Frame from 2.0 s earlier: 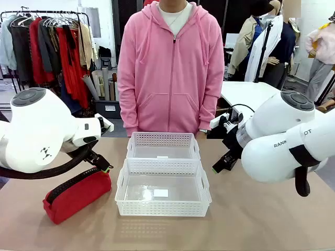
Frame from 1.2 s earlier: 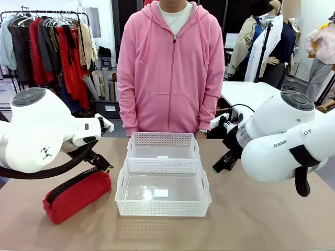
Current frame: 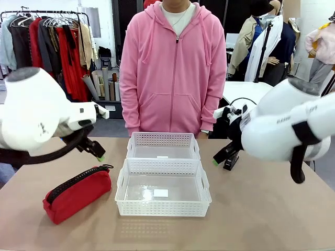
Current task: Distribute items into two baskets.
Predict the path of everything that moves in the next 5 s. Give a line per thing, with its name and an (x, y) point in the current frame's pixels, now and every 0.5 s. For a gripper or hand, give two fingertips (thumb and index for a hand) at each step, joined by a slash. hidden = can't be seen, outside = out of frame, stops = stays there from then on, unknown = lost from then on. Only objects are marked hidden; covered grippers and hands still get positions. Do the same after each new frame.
hand on the left: outside outside outside (162, 121)/(159, 124) (155, 117)/(148, 121) (124, 136)/(103, 144) (120, 141)/(99, 152) (119, 143)/(99, 154) (117, 143)/(97, 154) (115, 144)/(95, 154) (119, 144)/(98, 153)
hand on the right: (197, 147)/(199, 154) (197, 147)/(200, 153) (199, 146)/(201, 153) (200, 146)/(202, 152) (203, 145)/(206, 152) (207, 144)/(210, 150) (196, 141)/(198, 147) (194, 140)/(197, 146) (194, 141)/(197, 148) (195, 143)/(198, 149) (198, 145)/(201, 152)
robot's left gripper: (102, 161)/(84, 151) (81, 134)/(64, 130) (38, 113)/(21, 114) outside outside outside outside outside outside (26, 124)/(11, 122) (53, 146)/(38, 139)
robot's right gripper: (230, 154)/(214, 164) (248, 137)/(234, 141) (271, 127)/(260, 127) (304, 115)/(293, 112) (321, 113)/(311, 108) (330, 114)/(322, 109) stops

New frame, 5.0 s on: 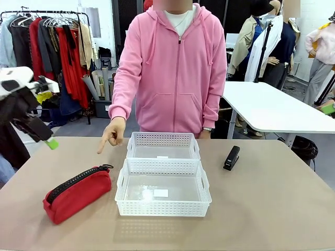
red zippered pencil case: (77, 195) (77, 195) (77, 195) (77, 195) (77, 195) (77, 194) (77, 194) (77, 193) (77, 193) (77, 189) (66, 148)
hand on the left: (119, 144)/(98, 153) (120, 145)/(100, 155) (119, 145)/(98, 157) (118, 145)/(98, 157) (122, 139)/(105, 149) (136, 122)/(132, 125) (142, 144)/(139, 150) outside outside outside outside
robot's left gripper: (53, 146)/(38, 139) (71, 159)/(58, 150) (78, 175)/(67, 163) (77, 187)/(67, 173) (83, 196)/(72, 181) (84, 200)/(74, 186) (82, 199)/(77, 191) (80, 195)/(79, 193) (80, 195)/(79, 194) (80, 194)/(79, 193) (70, 158)/(69, 156)

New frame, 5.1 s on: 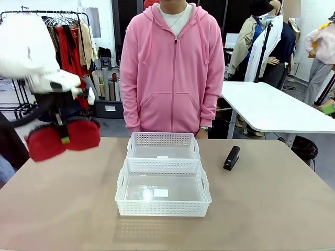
red zippered pencil case: (63, 138) (52, 121) (49, 114) (50, 112) (50, 112) (49, 115) (46, 120) (43, 125) (53, 146) (64, 164) (77, 169)
hand on the left: outside (142, 145)/(139, 152) (153, 133)/(150, 138) (170, 120)/(165, 125) (173, 122)/(166, 131) (171, 122)/(164, 132) (172, 123)/(165, 132) (172, 124)/(166, 133) (173, 126)/(165, 135) (172, 121)/(163, 128) (169, 96)/(155, 87)
robot's left gripper: (67, 146)/(66, 145) (55, 116)/(55, 115) (53, 119)/(53, 118) (53, 118)/(53, 117) (53, 118)/(53, 117) (53, 118)/(53, 117) (53, 118)/(53, 117) (47, 131)/(47, 129) (50, 157)/(51, 156) (68, 168)/(69, 166) (91, 174)/(91, 172)

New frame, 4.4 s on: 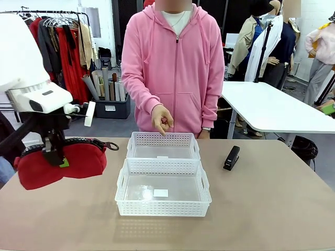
red zippered pencil case: (61, 163) (74, 168) (87, 173) (99, 178) (56, 158) (41, 150) (44, 150) (47, 151) (47, 151) (48, 150) (56, 146)
hand on the left: (173, 127)/(165, 136) (169, 101)/(156, 95) (166, 75)/(148, 54) (163, 49)/(139, 14) (153, 50)/(131, 19) (151, 55)/(132, 30) (154, 65)/(140, 46) (159, 78)/(148, 69) (168, 109)/(157, 121) (168, 116)/(158, 132) (167, 117)/(158, 132)
robot's left gripper: (65, 167)/(65, 165) (87, 173)/(88, 171) (99, 182)/(99, 180) (103, 184)/(104, 182) (25, 158)/(27, 156) (49, 156)/(50, 154) (49, 156)/(51, 155) (49, 156)/(51, 155) (49, 156)/(51, 155) (49, 156)/(51, 155) (55, 153)/(56, 152)

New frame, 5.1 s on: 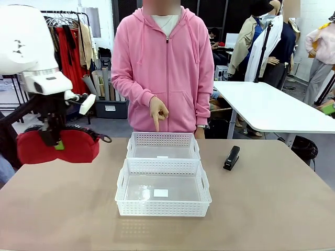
red zippered pencil case: (58, 145) (80, 138) (102, 132) (122, 128) (135, 130) (148, 133) (156, 135) (162, 142) (163, 147) (163, 151) (162, 152)
hand on the left: (167, 117)/(158, 132) (169, 116)/(159, 131) (171, 115)/(161, 130) (173, 115)/(163, 130) (173, 115)/(163, 129) (173, 115)/(163, 129) (174, 114)/(163, 129) outside outside outside outside
robot's left gripper: (61, 150)/(62, 148) (87, 139)/(87, 137) (107, 133)/(108, 132) (122, 132)/(123, 131) (136, 133)/(136, 132) (147, 137)/(147, 136) (156, 138)/(156, 137) (162, 145)/(162, 144) (162, 151)/(163, 149) (162, 154)/(163, 153) (162, 156)/(162, 153)

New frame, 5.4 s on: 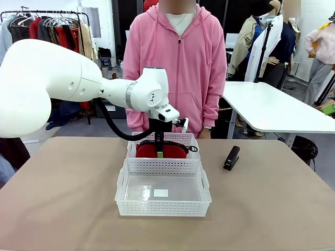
hand on the right: (199, 144)/(202, 151) (198, 144)/(201, 151) (197, 144)/(200, 151) (197, 144)/(200, 151) (197, 144)/(200, 150) (197, 144)/(200, 150) (197, 143)/(200, 150) (197, 144)/(200, 150) (196, 138)/(200, 144) (199, 133)/(207, 141) (204, 129)/(216, 138)
robot's left gripper: (160, 157)/(161, 150) (157, 145)/(159, 134) (157, 147)/(159, 135) (157, 146)/(159, 135) (157, 146)/(158, 135) (126, 118)/(124, 109) (97, 108)/(90, 102) (62, 120)/(51, 113) (41, 126)/(32, 122) (47, 124)/(40, 122) (45, 120)/(40, 118)

